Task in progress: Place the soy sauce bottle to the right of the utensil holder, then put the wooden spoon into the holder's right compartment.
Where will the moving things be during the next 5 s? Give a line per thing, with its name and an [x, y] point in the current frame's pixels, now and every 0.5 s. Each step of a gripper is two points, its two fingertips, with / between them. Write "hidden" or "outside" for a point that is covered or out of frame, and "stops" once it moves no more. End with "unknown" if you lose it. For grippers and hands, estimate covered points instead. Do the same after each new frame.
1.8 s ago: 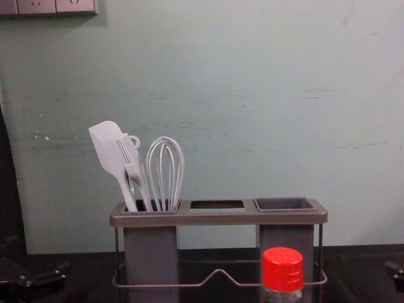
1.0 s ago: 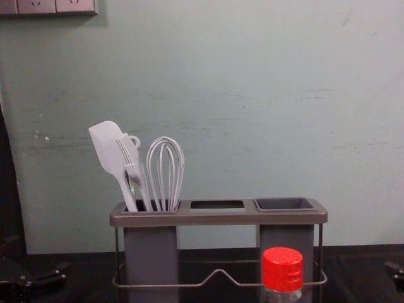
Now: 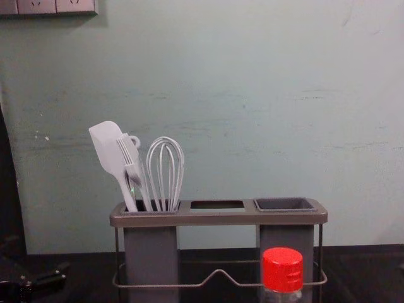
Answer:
soy sauce bottle with red cap: [282, 298] [282, 298] [282, 298] [282, 298] [282, 298] [282, 298] [283, 294] [325, 283] [367, 273] [395, 261] [373, 251]
robot's right gripper: outside outside [385, 294]/outside [303, 295]/[367, 252] [234, 279]/[295, 243] [231, 271]/[282, 245] [248, 256]/[271, 244] [308, 150]/[332, 145] [392, 156]/outside [386, 186]/outside [354, 182]/[370, 180]

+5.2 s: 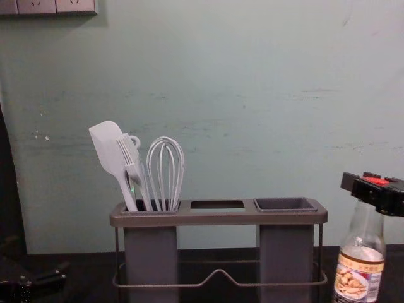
soy sauce bottle with red cap: [364, 248] [357, 249] [355, 254] [349, 257] [346, 258] stops
robot's right gripper: [347, 181]/[364, 180] [340, 184]/[356, 182] [339, 189]/[355, 188] [340, 163]/[377, 162] [343, 152]/[388, 149] [320, 223]/[371, 208] [304, 265]/[365, 243] [304, 294]/[366, 269] [304, 295]/[366, 264] outside/[367, 276] outside

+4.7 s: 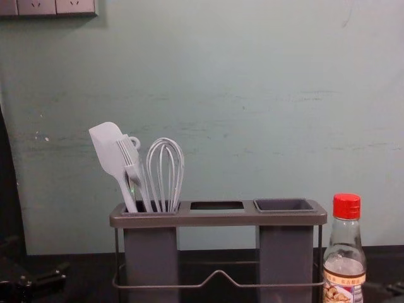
robot's right gripper: outside/[365, 293] outside outside outside outside outside outside outside outside outside [319, 270]/[363, 242]

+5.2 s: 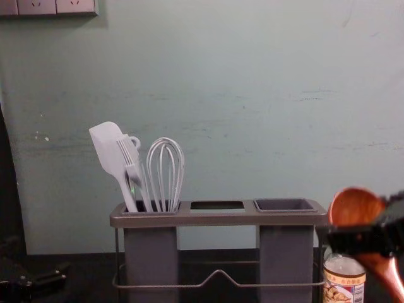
wooden spoon: [385, 273] [393, 213] [393, 213] [373, 163] [332, 107] [293, 90] [281, 98] [280, 127] [282, 159] [282, 183] [282, 193]
robot's right gripper: [323, 239]/[368, 211] [335, 168]/[385, 144] [334, 168]/[385, 144] [333, 157]/[384, 132] [280, 54]/[323, 30] [247, 40]/[289, 19] [246, 43]/[289, 26] [245, 83]/[288, 66] [247, 113]/[289, 93] [247, 129]/[289, 109] [246, 139]/[288, 119]

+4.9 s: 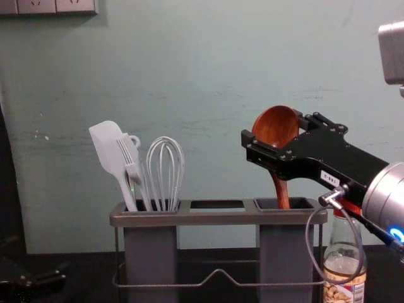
wooden spoon: [282, 191] [282, 198] [268, 218] stops
robot's right gripper: [246, 138]/[288, 117] [246, 143]/[289, 121] [252, 97]/[304, 76] [282, 63]/[337, 42] [355, 81]/outside [389, 166]/outside [394, 208]/outside [392, 225]/outside [387, 234]/outside [388, 244]/outside [387, 243]/outside

